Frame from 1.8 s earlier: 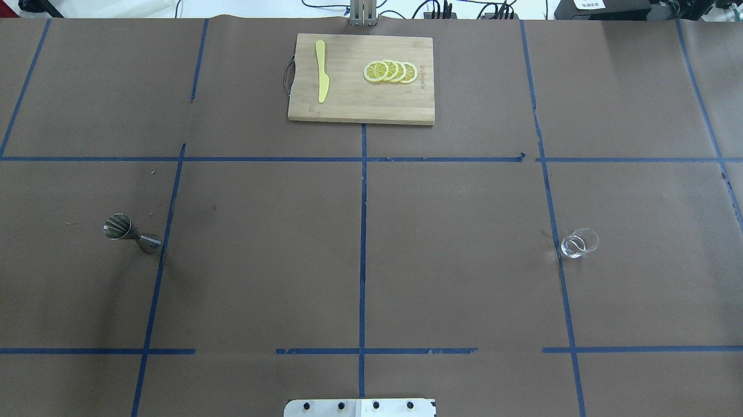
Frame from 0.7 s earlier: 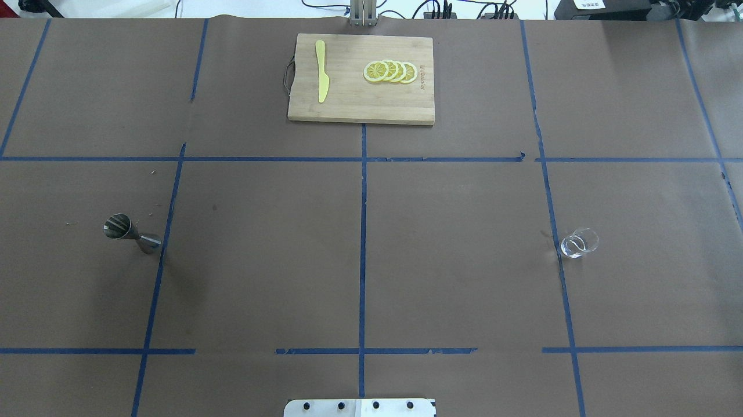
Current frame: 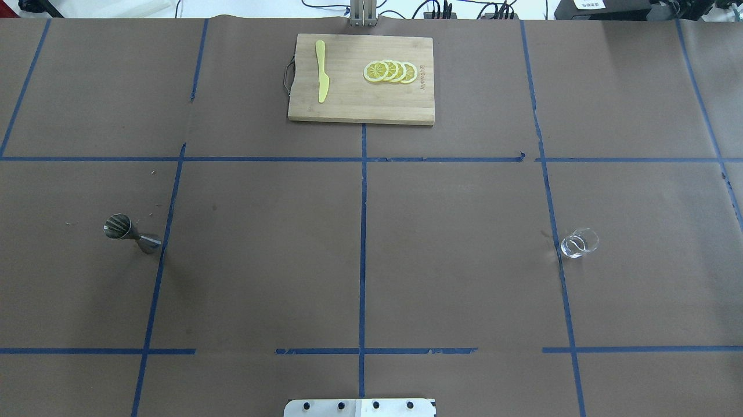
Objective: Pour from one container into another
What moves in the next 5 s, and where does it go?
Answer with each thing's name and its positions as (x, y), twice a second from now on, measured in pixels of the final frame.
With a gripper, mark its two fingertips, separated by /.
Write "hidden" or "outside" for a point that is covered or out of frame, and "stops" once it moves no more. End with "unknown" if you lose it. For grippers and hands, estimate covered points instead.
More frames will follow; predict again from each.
robot's left gripper: outside (29, 129)/(77, 146) (59, 184)/(110, 196) (104, 235)/(158, 237) (102, 265)/(155, 265) (90, 291)/(149, 286) (108, 318)/(165, 307) (125, 317)/(175, 296) (128, 302)/(174, 278) (109, 285)/(156, 264) (103, 287)/(151, 266)
robot's right gripper: outside outside outside outside outside outside outside outside (687, 195)/(732, 201) (654, 206)/(700, 210) (649, 206)/(695, 212)

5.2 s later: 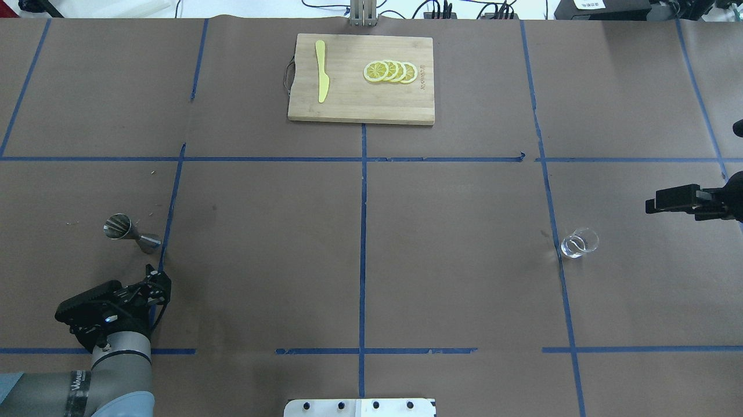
steel jigger: (131, 234) (131, 234) (131, 234) (131, 234) (131, 234) (131, 234) (130, 234) (128, 226) (121, 198) (137, 178) (169, 166)
robot's left gripper: (103, 287)/(150, 266) (108, 276)/(154, 255) (120, 252)/(164, 232) (115, 240)/(156, 223) (118, 238)/(153, 224) (126, 233)/(152, 222) (123, 229)/(148, 220) (126, 224)/(141, 218) (122, 193)/(133, 189) (132, 178)/(143, 173) (174, 167)/(185, 164)
robot's right gripper: (648, 209)/(694, 216) (641, 227)/(691, 233) (628, 237)/(679, 244) (618, 244)/(669, 252) (613, 248)/(663, 257) (611, 250)/(661, 259) (610, 251)/(660, 259) (610, 250)/(660, 259) (608, 251)/(659, 260) (592, 261)/(643, 267) (579, 271)/(628, 276)

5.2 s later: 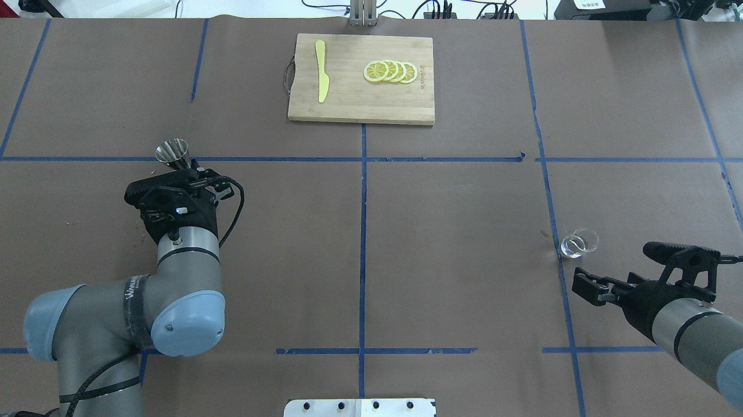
steel jigger: (180, 162) (213, 162) (245, 161) (256, 162) stops
robot's left gripper: (184, 164)/(196, 161) (233, 153)/(245, 153) (260, 161)/(272, 163) stops
robot's right gripper: (577, 272)/(627, 277) (580, 266)/(630, 270) (583, 259)/(632, 263) (575, 257)/(624, 258) (564, 253)/(611, 253) (556, 254)/(603, 254) (561, 252)/(608, 252) (564, 246)/(611, 247) (556, 242)/(601, 244) (557, 238)/(601, 240) (557, 238)/(596, 240)

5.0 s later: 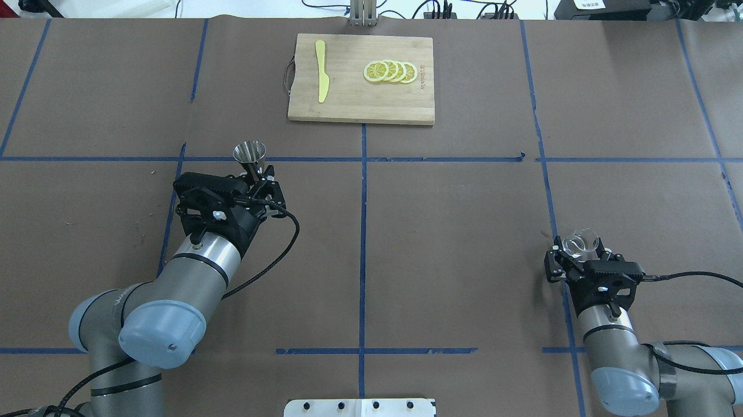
steel jigger: (254, 164) (254, 164) (257, 168) (271, 190) (295, 216) (325, 230) (355, 244) (374, 230) (384, 214) (388, 210) (392, 210)
clear glass cup: (579, 243) (579, 241) (575, 233) (558, 215) (532, 191) (507, 167) (483, 142) (473, 139) (460, 142) (444, 145) (432, 144)
robot's left gripper: (261, 166)/(273, 167) (262, 165)/(273, 167) (262, 167)/(274, 169) (278, 193)/(289, 195) (302, 222)/(312, 226) (333, 237)/(342, 242) (361, 246)/(370, 253) (380, 233)/(388, 240) (390, 213)/(398, 221) (393, 212)/(401, 219) (399, 213)/(407, 220)
robot's right gripper: (557, 238)/(596, 240) (564, 235)/(588, 236) (556, 228)/(580, 228) (543, 212)/(568, 208) (513, 183)/(539, 174) (481, 156)/(508, 144) (463, 142)/(489, 125) (457, 143)/(483, 123) (448, 150)/(471, 128) (436, 152)/(457, 129) (427, 153)/(446, 128)

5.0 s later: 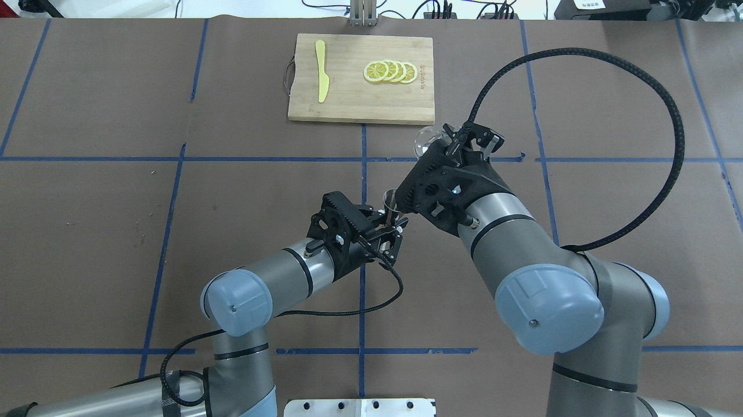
clear glass cup: (432, 144) (428, 154) (424, 164) (423, 170) (425, 171) (426, 171) (424, 170) (421, 170) stops
robot's right gripper: (427, 153)/(446, 128) (426, 160)/(443, 136) (422, 171)/(438, 147) (422, 174)/(437, 150) (427, 175)/(440, 151) (429, 174)/(440, 149) (429, 172)/(440, 148) (423, 171)/(434, 147) (425, 171)/(434, 147) (427, 167)/(435, 143) (424, 165)/(432, 141)

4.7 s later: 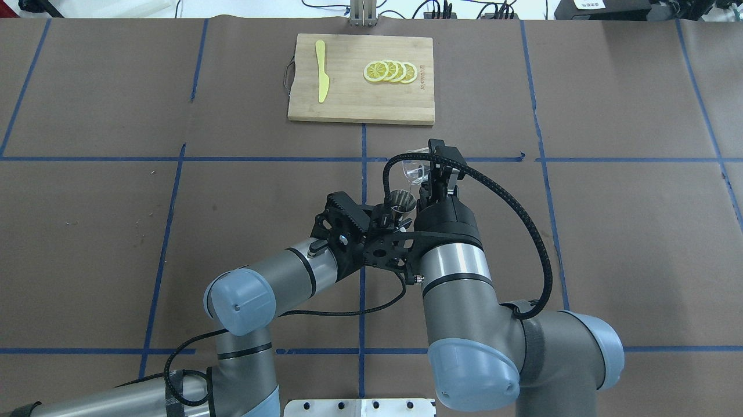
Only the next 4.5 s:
clear glass cup: (419, 168) (418, 166) (416, 163) (416, 159) (417, 156) (419, 154) (418, 152) (417, 150) (417, 143) (417, 136)
robot's right gripper: (426, 165)/(434, 141) (423, 165)/(431, 140) (423, 163)/(430, 139) (420, 156)/(426, 132) (420, 155)/(425, 131) (422, 153)/(425, 129) (420, 150)/(424, 126) (417, 150)/(426, 126) (410, 146)/(424, 121) (404, 135)/(430, 114)

